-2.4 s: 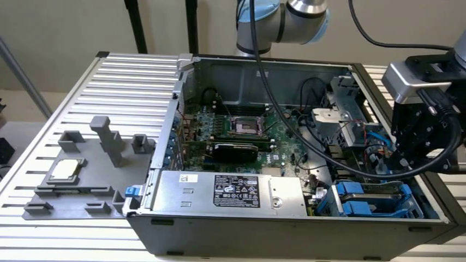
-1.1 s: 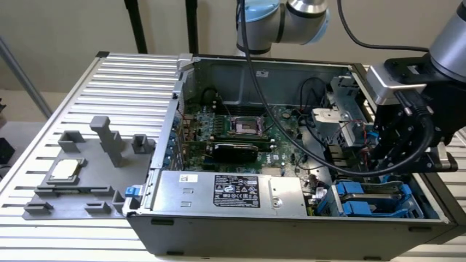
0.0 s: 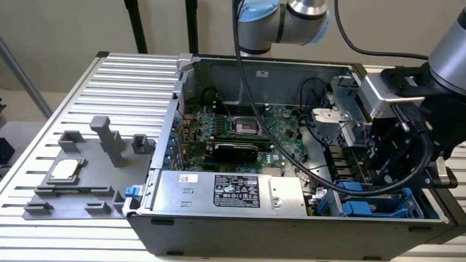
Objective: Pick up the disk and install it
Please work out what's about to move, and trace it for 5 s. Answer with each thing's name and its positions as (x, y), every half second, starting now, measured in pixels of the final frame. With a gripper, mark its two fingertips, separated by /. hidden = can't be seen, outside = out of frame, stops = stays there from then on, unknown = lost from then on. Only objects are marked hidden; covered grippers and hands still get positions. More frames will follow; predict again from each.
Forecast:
gripper: (375, 169)/(382, 183) (383, 172)/(391, 187) (394, 175)/(403, 190) (403, 176)/(411, 191) (405, 176)/(414, 191) (403, 175)/(413, 190) (403, 174)/(412, 188) stops

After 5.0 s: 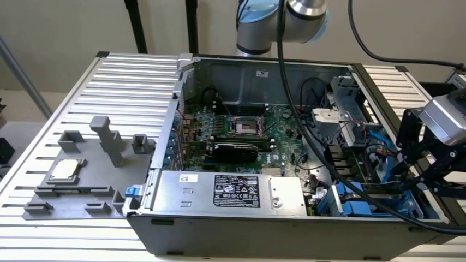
gripper: (399, 172)/(410, 186) (399, 171)/(410, 185) (400, 170)/(411, 184) (401, 169)/(412, 183) (401, 169)/(412, 183) (402, 171)/(411, 181) (404, 174)/(408, 179) (397, 174)/(400, 178) (384, 174)/(386, 178) stops

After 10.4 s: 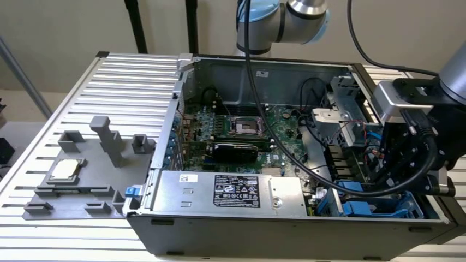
gripper: (382, 182)/(384, 186) (381, 182)/(383, 187) (383, 177)/(387, 186) (372, 177)/(376, 185) (362, 175)/(365, 184) (362, 175)/(365, 184) (362, 175)/(365, 184) (362, 175)/(365, 184) (365, 172)/(368, 181) (371, 166)/(375, 175) (376, 163)/(379, 171)

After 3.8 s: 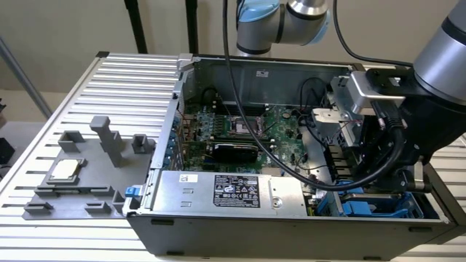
gripper: (362, 174)/(366, 183) (370, 169)/(373, 177) (374, 164)/(377, 173) (378, 159)/(383, 169) (382, 153)/(388, 166) (392, 151)/(398, 164) (398, 148)/(405, 161) (397, 150)/(404, 162) (395, 151)/(402, 164) (394, 153)/(400, 162) (395, 156)/(397, 160)

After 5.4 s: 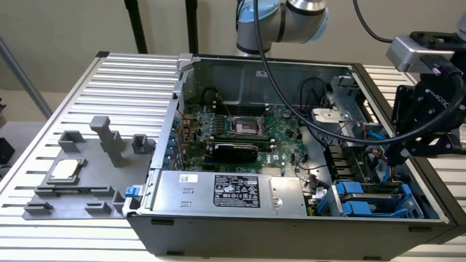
gripper: (394, 156)/(396, 159) (391, 152)/(393, 156) (385, 152)/(387, 155) (378, 152)/(380, 156) (377, 156)/(379, 160) (382, 164)/(384, 168) (382, 170)/(384, 173) (381, 172)/(383, 176) (380, 174)/(382, 178) (376, 174)/(378, 178) (376, 175)/(377, 179)

